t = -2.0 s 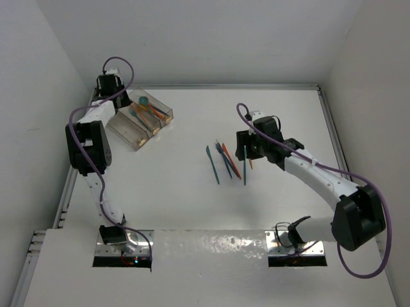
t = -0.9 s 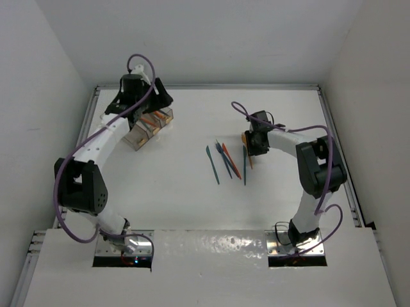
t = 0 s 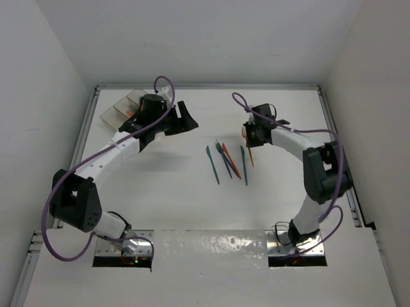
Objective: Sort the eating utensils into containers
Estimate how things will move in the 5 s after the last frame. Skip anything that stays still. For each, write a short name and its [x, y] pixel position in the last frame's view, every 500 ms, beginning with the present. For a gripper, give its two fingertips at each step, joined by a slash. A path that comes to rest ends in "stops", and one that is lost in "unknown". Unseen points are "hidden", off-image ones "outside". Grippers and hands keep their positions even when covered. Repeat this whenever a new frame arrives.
yellow-orange fork: [248, 146] [231, 148] [231, 148] [195, 122] [149, 109] [139, 117] [139, 121] hidden hidden hidden hidden
robot's left gripper: [185, 128]/[198, 125] [214, 128]/[226, 127] [226, 132]/[228, 132] [188, 107]/[190, 106] [121, 90]/[122, 89] [126, 106]/[132, 100] [135, 97]/[147, 89] [151, 117]/[163, 110] [151, 126]/[163, 120] [152, 131]/[164, 125] [152, 131]/[164, 126]
robot's right gripper: [248, 145]/[248, 145] [231, 145]/[232, 145] [228, 144]/[229, 144] [227, 145]/[236, 142] [230, 149]/[239, 146] [233, 152]/[238, 150] [231, 164]/[235, 163] [229, 164]/[233, 163] [229, 163]/[234, 160] [234, 160]/[239, 158] [231, 162]/[234, 160]

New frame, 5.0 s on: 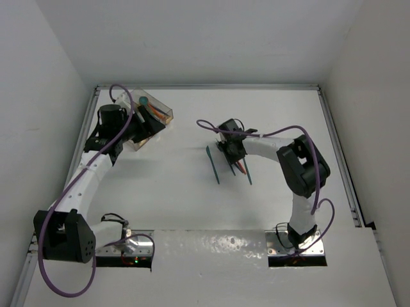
dark blue fork: [227, 155] [228, 152] [223, 135] [218, 135] [212, 139] [184, 131] [156, 123] [142, 120] stops
dark blue knife: [227, 157] [227, 157] [218, 163] stops
robot's left gripper: [152, 131]/[164, 126] [160, 136]/[171, 130] [194, 144]/[204, 141] [205, 142]/[215, 139] [216, 132]/[217, 131] [170, 106]/[171, 104] [133, 102]/[134, 101] [132, 113]/[139, 104] [190, 122]/[202, 118] [204, 166]/[214, 164] [208, 169]/[215, 167]
robot's right gripper: [231, 162]/[234, 160] [233, 155]/[234, 155] [229, 141]/[230, 141] [220, 141]/[220, 140] [215, 144]/[216, 144] [214, 145]/[227, 140] [220, 154]/[232, 149] [225, 157]/[238, 152] [238, 156]/[246, 154] [245, 165]/[253, 162] [247, 169]/[256, 167]

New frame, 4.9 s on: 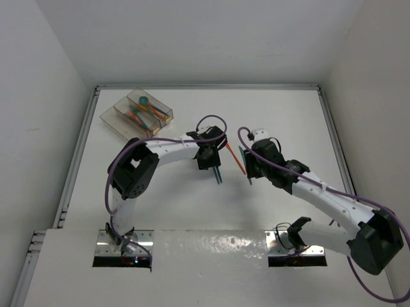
teal knife: [213, 164] [212, 165] [210, 165] [189, 141] [140, 128] [125, 128] stops
dark blue knife: [216, 163] [216, 163] [216, 163] [216, 163] [216, 163] [216, 163] [216, 163] [216, 163] [216, 163] [215, 164] [196, 141]
robot's left gripper: [208, 168]/[216, 166] [209, 169]/[215, 168] [211, 169]/[213, 169] [194, 148]/[196, 147] [126, 123]/[128, 121] [126, 130]/[128, 129] [135, 124]/[143, 117] [205, 156]/[216, 155] [212, 168]/[222, 167] [212, 168]/[215, 168] [199, 154]/[201, 154]
robot's right gripper: [247, 168]/[256, 166] [248, 170]/[256, 168] [248, 171]/[257, 169] [248, 171]/[256, 168] [247, 171]/[256, 169] [247, 171]/[256, 168] [248, 171]/[257, 169] [252, 168]/[263, 166] stops

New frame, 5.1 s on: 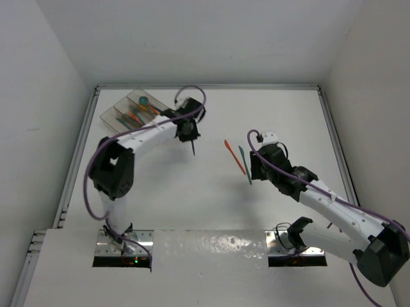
dark blue knife: [192, 136] [131, 120] [129, 128] [124, 130] stops
teal knife: [245, 165] [245, 165] [245, 165] [245, 165] [245, 165] [245, 165] [240, 155] [230, 136] [225, 137] [223, 133] [150, 127]
robot's left gripper: [190, 139]/[192, 139] [129, 117]/[131, 116] [128, 132]/[129, 130] [125, 132]/[131, 126] [160, 125]/[171, 119] [166, 140]/[181, 135] [177, 138]/[189, 134] [202, 136]/[213, 133] [219, 134]/[229, 132] [225, 130]/[226, 129] [143, 116]/[145, 115]
robot's right gripper: [252, 168]/[263, 166] [251, 167]/[263, 165] [251, 167]/[263, 165] [251, 168]/[262, 166] [248, 175]/[257, 172] [247, 181]/[254, 179] [252, 175]/[253, 174] [237, 151]/[238, 151] [229, 152]/[230, 152] [225, 151]/[231, 150] [227, 151]/[239, 147]

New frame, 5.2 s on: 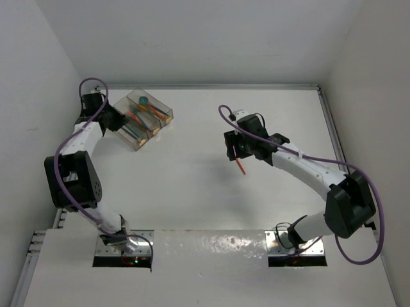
orange knife: [234, 157] [234, 157] [234, 157] [234, 157] [229, 156] [219, 148] [201, 140] [129, 118] [125, 123] [126, 128] [126, 128]
robot's left gripper: [128, 121]/[129, 120] [117, 119]/[119, 117] [117, 120]/[124, 111] [163, 123]/[173, 118] [194, 146]/[205, 143] [211, 146]/[222, 143] [211, 137]/[212, 137] [116, 110]/[117, 108] [116, 123]/[118, 120] [116, 121]/[128, 111] [104, 138]/[128, 127]
robot's right gripper: [228, 154]/[241, 149] [231, 155]/[243, 150] [237, 161]/[247, 158] [237, 165]/[242, 164] [234, 165]/[234, 165] [220, 156]/[221, 156] [215, 157]/[223, 155] [223, 160]/[235, 155] [229, 164]/[243, 159] [236, 163]/[258, 156] [262, 154]/[288, 153]

